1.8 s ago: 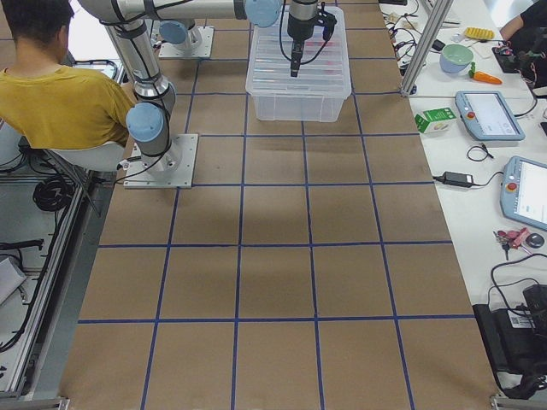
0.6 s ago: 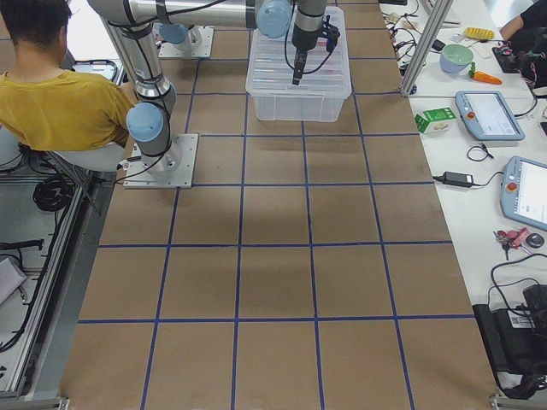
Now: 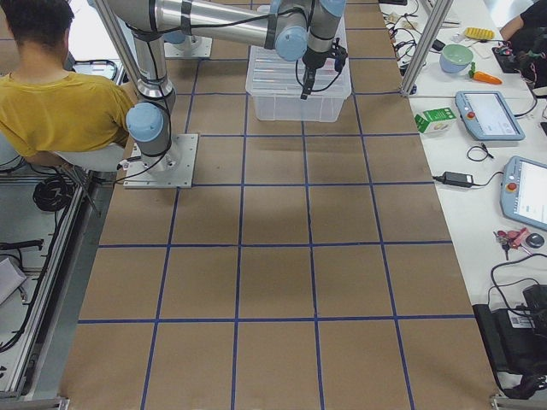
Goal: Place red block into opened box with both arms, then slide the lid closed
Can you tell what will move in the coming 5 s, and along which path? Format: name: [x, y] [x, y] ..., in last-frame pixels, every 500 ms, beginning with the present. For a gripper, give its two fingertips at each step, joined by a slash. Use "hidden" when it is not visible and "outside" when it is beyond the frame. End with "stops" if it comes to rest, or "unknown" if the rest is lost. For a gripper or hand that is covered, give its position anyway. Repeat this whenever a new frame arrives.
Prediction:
clear plastic box lid: [298, 50] [298, 50] [298, 50] [299, 51] [299, 53] [300, 54] [301, 60] [301, 68] [302, 74] [302, 77] [302, 79]
robot's right gripper: [305, 82]/[303, 99] [304, 90]/[302, 107] [304, 89]/[302, 107] [304, 91]/[301, 109] [303, 93]/[302, 111] [305, 98]/[304, 115] [307, 107]/[308, 125] [309, 117]/[310, 136] [309, 124]/[311, 143] [309, 128]/[311, 148] [309, 128]/[310, 148]

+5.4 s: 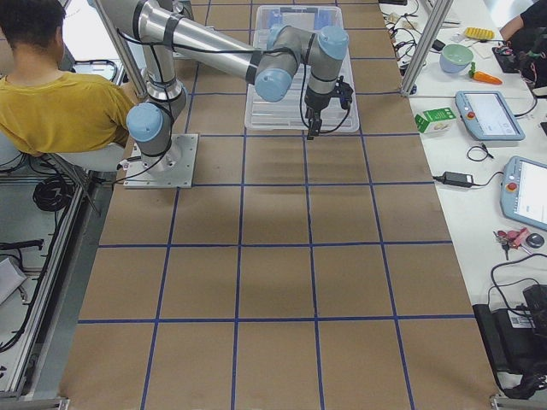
robot's left gripper: outside outside outside outside outside [299, 2]/[301, 9] [296, 11]/[299, 18] [294, 16]/[298, 23] [295, 20]/[298, 24] [299, 7]/[300, 9] outside
robot's right gripper: [309, 120]/[310, 140] [298, 98]/[298, 118] [297, 86]/[297, 104] [295, 80]/[295, 98] [292, 72]/[292, 90] stops

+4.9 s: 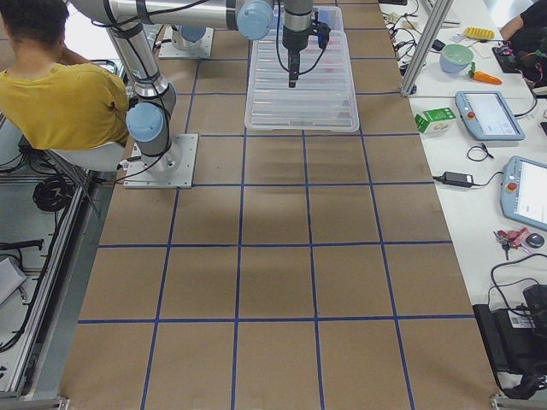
robot's left gripper: outside [297, 2]/[297, 6] [291, 22]/[292, 26] [287, 33]/[287, 37] [286, 39]/[286, 43] [286, 42]/[286, 46] [284, 43]/[284, 47] [286, 37]/[287, 43] [288, 20]/[290, 30] outside/[290, 5] outside

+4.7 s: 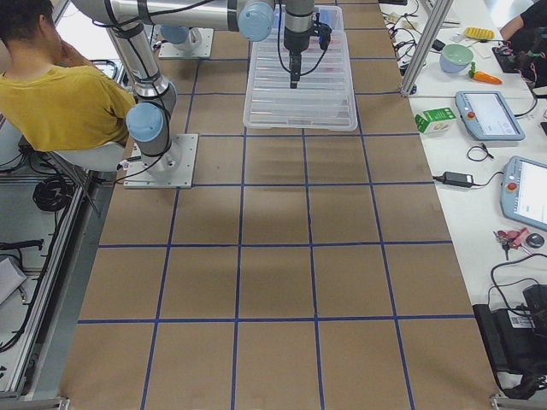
clear plastic box lid: [300, 78] [300, 78] [300, 78] [300, 78] [300, 78] [300, 76] [300, 75] [300, 72] [300, 66] [300, 60] [301, 53]
robot's right gripper: [293, 71]/[294, 89] [295, 82]/[295, 99] [301, 106]/[301, 126] [305, 124]/[306, 144] [300, 134]/[301, 154] [299, 135]/[299, 156] [299, 131]/[301, 151] [298, 124]/[301, 144] [298, 119]/[303, 138] [300, 112]/[304, 130] [302, 103]/[306, 120]

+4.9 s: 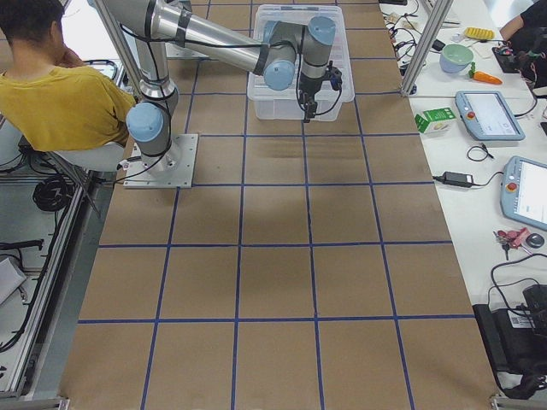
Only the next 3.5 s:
robot's right gripper: [301, 105]/[306, 122] [301, 100]/[306, 117] [302, 100]/[306, 116] [305, 99]/[310, 116] [305, 85]/[310, 102] [303, 76]/[305, 93] [294, 71]/[294, 88] [290, 67]/[289, 84]

